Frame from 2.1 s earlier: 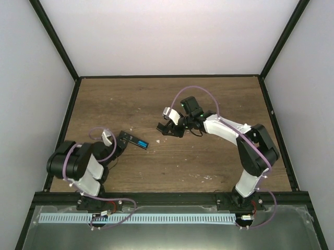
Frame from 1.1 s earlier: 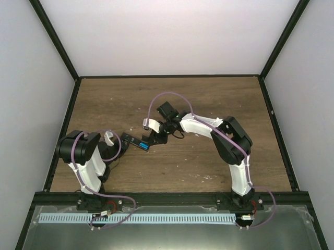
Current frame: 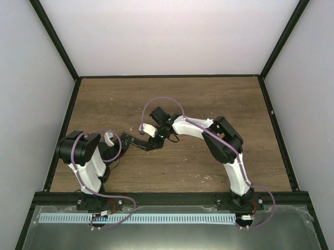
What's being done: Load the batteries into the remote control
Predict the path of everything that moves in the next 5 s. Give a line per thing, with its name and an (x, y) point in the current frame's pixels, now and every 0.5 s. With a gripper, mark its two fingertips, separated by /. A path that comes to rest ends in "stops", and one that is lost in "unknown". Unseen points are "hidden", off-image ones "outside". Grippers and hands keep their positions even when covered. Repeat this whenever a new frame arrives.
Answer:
robot's right gripper: (148, 148)/(149, 143) (146, 148)/(148, 143) (145, 149)/(147, 144) (145, 149)/(147, 143) (143, 150)/(146, 141) (144, 143)/(146, 135) (145, 145)/(147, 139) (145, 146)/(147, 141) stops

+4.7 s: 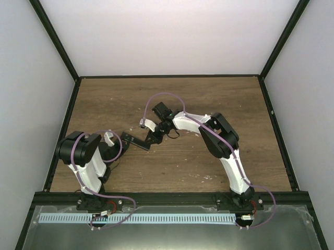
black remote control: (136, 141) (136, 141) (136, 141) (138, 141) (143, 138) (148, 133) (152, 138) (153, 139) (153, 139) (155, 138) (180, 129)
black battery cover: (145, 146) (145, 146) (145, 145) (147, 146) (152, 144) (156, 141) (158, 148) (159, 149) (159, 149) (161, 148) hidden
robot's left gripper: (130, 137)/(131, 136) (131, 137)/(131, 136) (131, 136)/(131, 136) (133, 137)/(133, 136) (136, 134)/(137, 133) (145, 126)/(145, 126) (150, 131)/(150, 130) (151, 130)/(150, 130) (151, 131)/(151, 131) (149, 129)/(148, 130) (111, 117)/(123, 115)
robot's right gripper: (145, 143)/(146, 142) (145, 143)/(145, 142) (142, 142)/(142, 141) (141, 140)/(142, 138) (152, 121)/(155, 116) (166, 133)/(169, 127) (162, 137)/(164, 133) (155, 145)/(156, 143) (154, 145)/(154, 144) (155, 143)/(156, 143) (182, 132)/(183, 131)

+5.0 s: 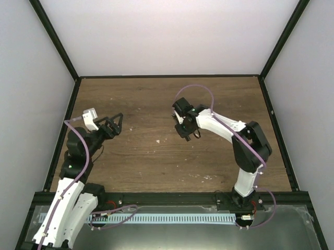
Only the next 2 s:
robot's left gripper: (110, 118)/(123, 115) (104, 125)/(118, 119) (105, 125)/(120, 120) (104, 122)/(119, 117) (106, 112)/(122, 107)
robot's right gripper: (183, 132)/(185, 131) (192, 132)/(193, 131) (191, 134)/(194, 131) (179, 138)/(193, 127) (195, 116)/(213, 114)

